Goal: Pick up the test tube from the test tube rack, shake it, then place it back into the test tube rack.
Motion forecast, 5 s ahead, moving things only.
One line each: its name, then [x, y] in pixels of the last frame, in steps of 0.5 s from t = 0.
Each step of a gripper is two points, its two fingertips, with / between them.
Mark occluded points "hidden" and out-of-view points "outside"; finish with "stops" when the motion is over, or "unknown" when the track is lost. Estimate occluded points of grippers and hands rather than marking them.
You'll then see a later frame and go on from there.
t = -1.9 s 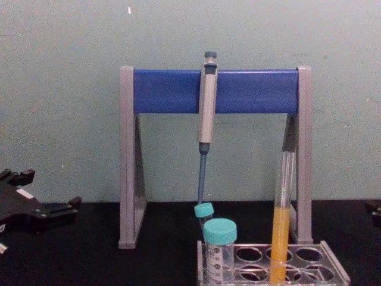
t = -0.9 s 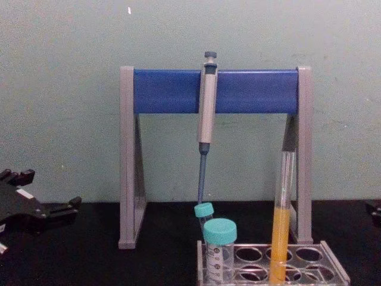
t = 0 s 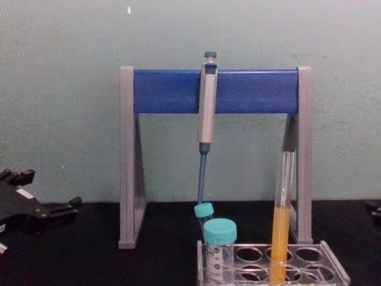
robot's right gripper: [370, 205]/outside [370, 205]/outside [368, 206]/outside [343, 208]/outside [306, 216]/[342, 206] [266, 213]/[301, 206] [252, 211]/[287, 204] [252, 213]/[287, 206] [256, 212]/[283, 207] [265, 210]/[276, 208] [267, 210]/[275, 208]

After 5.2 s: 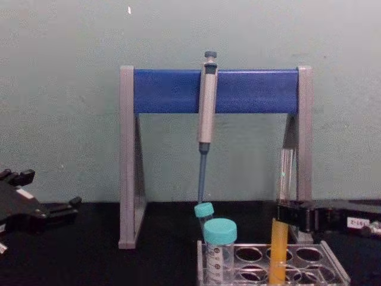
glass test tube with orange liquid: [280, 220] [280, 210] [285, 178] [286, 159] [287, 141] [305, 151] [287, 148] [288, 131] [296, 141] [287, 158] [280, 136]
robot's right gripper: [267, 208]/[275, 206] [266, 197]/[275, 193] [270, 167]/[279, 163] [271, 127]/[280, 124] [267, 124]/[277, 121] [297, 141]/[306, 137] [263, 134]/[272, 132] [277, 115]/[287, 113] [297, 130]/[307, 126] [282, 150]/[291, 146] [263, 120]/[273, 118]

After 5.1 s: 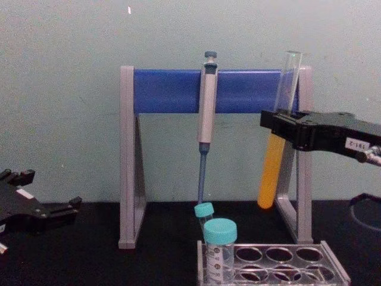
glass test tube with orange liquid: [279, 130] [286, 131] [296, 138] [304, 160] [274, 151] [284, 134] [287, 135] [287, 134] [287, 134] [288, 133] [286, 146]
robot's right gripper: [266, 117]/[276, 115] [275, 119]/[286, 116] [285, 121]/[295, 118] [292, 152]/[301, 147] [257, 134]/[266, 131] [273, 122]/[283, 120] [276, 122]/[286, 119] [274, 122]/[284, 119] [275, 122]/[285, 119] [275, 120]/[285, 117] [275, 124]/[284, 121]

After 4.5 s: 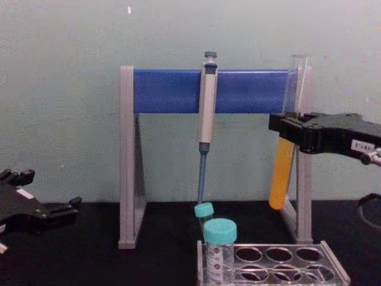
glass test tube with orange liquid: [288, 133] [286, 146] [285, 160] [284, 170] [283, 181] [282, 195] [284, 209] [282, 220] [281, 224] [279, 224] [276, 224]
robot's right gripper: [275, 120]/[285, 117] [275, 124]/[284, 121] [271, 146]/[280, 142] [271, 157]/[280, 152] [269, 167]/[278, 163] [269, 181]/[278, 176] [270, 195]/[279, 191] [268, 210]/[277, 205] [267, 213]/[276, 209] [267, 213]/[276, 209] [257, 217]/[282, 204]

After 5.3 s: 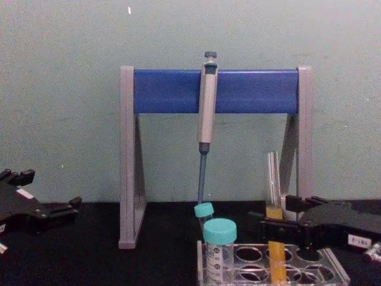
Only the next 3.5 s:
robot's right gripper: [252, 219]/[287, 202] [263, 215]/[301, 196] [335, 197]/outside [351, 238]/outside [340, 265]/outside stops

